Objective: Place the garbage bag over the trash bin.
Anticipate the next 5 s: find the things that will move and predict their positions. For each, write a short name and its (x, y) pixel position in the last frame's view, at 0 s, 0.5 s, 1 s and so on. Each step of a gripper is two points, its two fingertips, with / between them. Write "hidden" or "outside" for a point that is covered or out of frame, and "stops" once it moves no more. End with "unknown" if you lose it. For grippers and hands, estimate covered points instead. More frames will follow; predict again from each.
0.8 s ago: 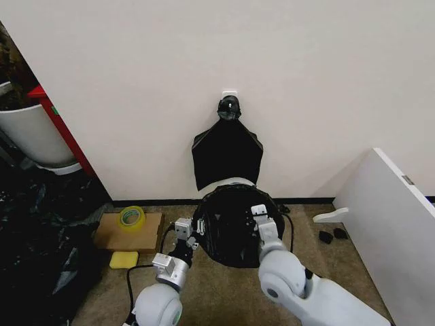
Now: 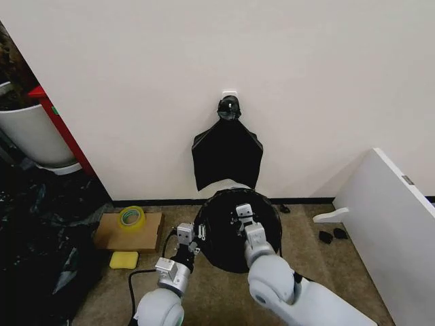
black garbage bag: (238, 231) (242, 231) (239, 230) (239, 229) (240, 228) (240, 229) (240, 232) (228, 228) (218, 223) (207, 218) (209, 217)
white round trash bin: (238, 229) (241, 229) (238, 228) (239, 226) (239, 224) (240, 223) (240, 223) (228, 222) (218, 219) (207, 217) (209, 215)
robot's left gripper: (204, 212)/(205, 212) (205, 211)/(205, 211) (203, 209)/(204, 209) (204, 206)/(204, 206) (204, 207)/(205, 207) (204, 205)/(204, 205) (204, 203)/(204, 203) (189, 201)/(189, 201) (174, 203)/(175, 203) (169, 214)/(169, 214) (174, 212)/(174, 212)
robot's right gripper: (237, 203)/(237, 203) (249, 198)/(249, 198) (229, 218)/(229, 218) (241, 215)/(241, 215) (236, 212)/(236, 212) (239, 229)/(239, 229) (241, 223)/(241, 223) (233, 225)/(223, 230) (237, 219)/(210, 231) (250, 230)/(223, 248) (244, 230)/(225, 252)

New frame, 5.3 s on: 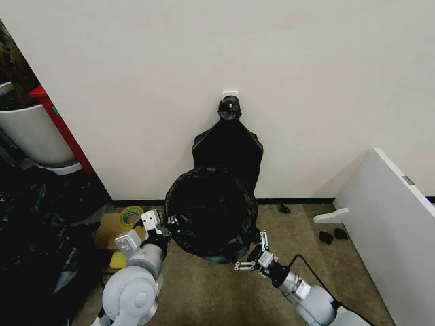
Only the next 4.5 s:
black garbage bag: (211, 214) (211, 209) (206, 212) (205, 211) (209, 207) (215, 204) (211, 229) (206, 239) (204, 237) (203, 236)
white round trash bin: (211, 213) (211, 209) (206, 211) (205, 209) (209, 205) (215, 204) (210, 228) (205, 239) stops
robot's left gripper: (175, 211)/(175, 211) (179, 213)/(179, 212) (172, 213)/(172, 213) (171, 209)/(171, 209) (178, 208)/(178, 208) (179, 207)/(179, 207) (180, 229)/(180, 229) (176, 250)/(180, 247) (163, 245)/(180, 236) (147, 192)/(178, 193)
robot's right gripper: (243, 224)/(225, 247) (255, 214)/(237, 235) (249, 235)/(236, 266) (241, 246)/(230, 279) (241, 239)/(230, 269) (254, 238)/(247, 268) (294, 200)/(276, 220) (271, 189)/(245, 207) (271, 191)/(245, 209) (300, 181)/(269, 187)

